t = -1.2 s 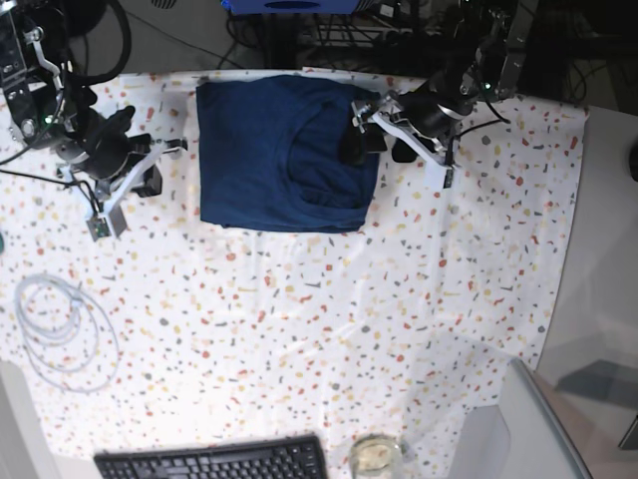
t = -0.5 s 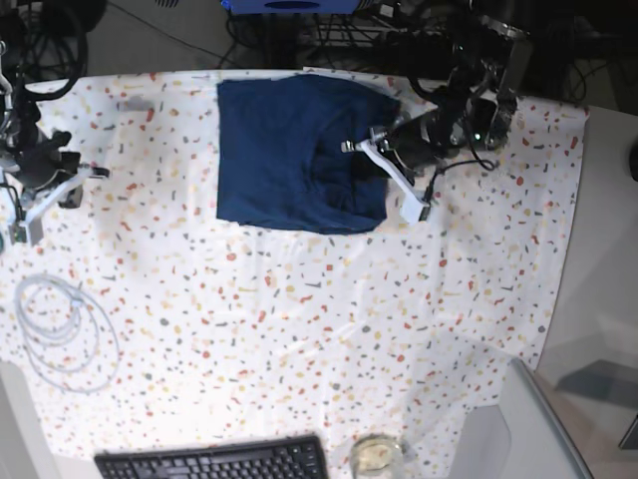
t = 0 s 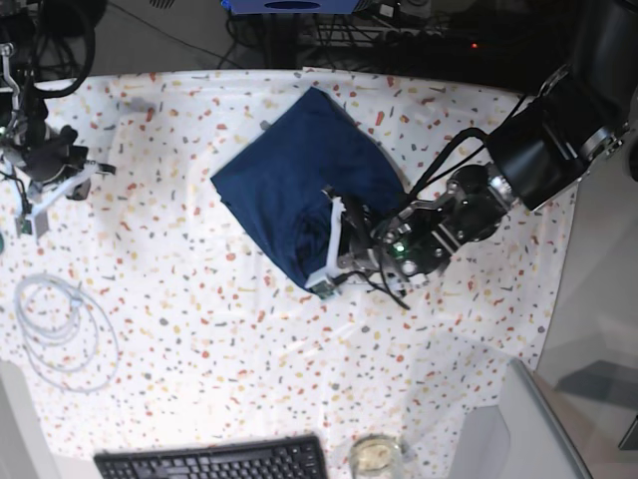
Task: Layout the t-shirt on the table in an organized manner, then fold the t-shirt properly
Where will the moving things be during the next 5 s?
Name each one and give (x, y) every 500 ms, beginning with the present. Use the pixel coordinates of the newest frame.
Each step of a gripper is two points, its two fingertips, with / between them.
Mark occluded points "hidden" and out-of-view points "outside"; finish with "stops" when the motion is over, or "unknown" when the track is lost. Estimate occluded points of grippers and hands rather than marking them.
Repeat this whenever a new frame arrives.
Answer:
navy blue t-shirt: (309, 188) (264, 200) stops
robot's left gripper: (342, 247)/(338, 243) (249, 249)/(248, 244) (245, 247)/(244, 242) (255, 258)/(253, 235) (253, 286)/(252, 253) (263, 273)/(267, 241) (272, 281)/(272, 248) (245, 303)/(243, 268) (302, 237)/(302, 237) (331, 292)/(322, 274) (316, 275)/(307, 258)
robot's right gripper: (79, 201)/(78, 201) (79, 190)/(78, 190) (79, 189)/(78, 189) (79, 189)/(78, 189) (80, 188)/(79, 188) (80, 188)/(79, 188) (80, 191)/(79, 190) (80, 191)/(79, 191) (151, 200)/(151, 200) stops

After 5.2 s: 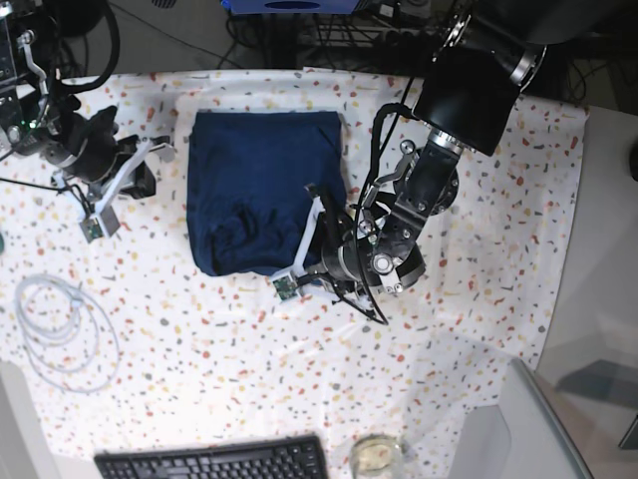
robot's left gripper: (319, 267)/(310, 251) (325, 267)/(325, 266) (325, 284)/(325, 283) (310, 308)/(309, 307) (309, 299)/(309, 298) (328, 325)/(305, 294) (309, 216)/(309, 216) (326, 169)/(326, 169) (369, 148)/(369, 148) outside (412, 43)/(412, 43)
robot's right gripper: (149, 200)/(149, 200) (149, 200)/(149, 200) (148, 210)/(148, 210) (145, 209)/(144, 209) (146, 210)/(145, 210) (148, 204)/(147, 204) (213, 184)/(212, 184) (232, 149)/(231, 150) (152, 159)/(151, 159) outside outside

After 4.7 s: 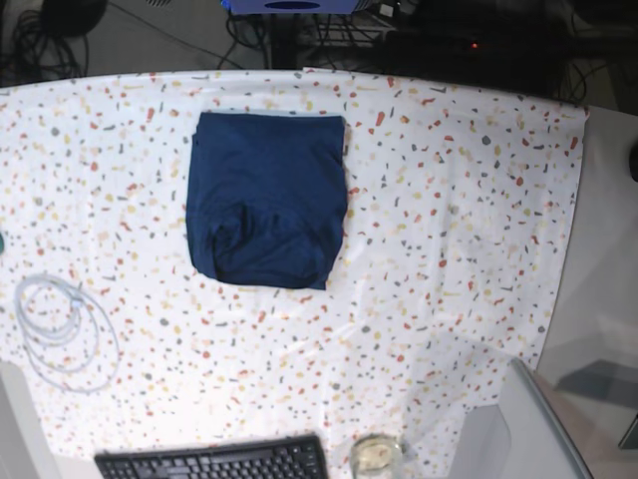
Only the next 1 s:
robot's right gripper: outside outside (184, 23)/(183, 23)

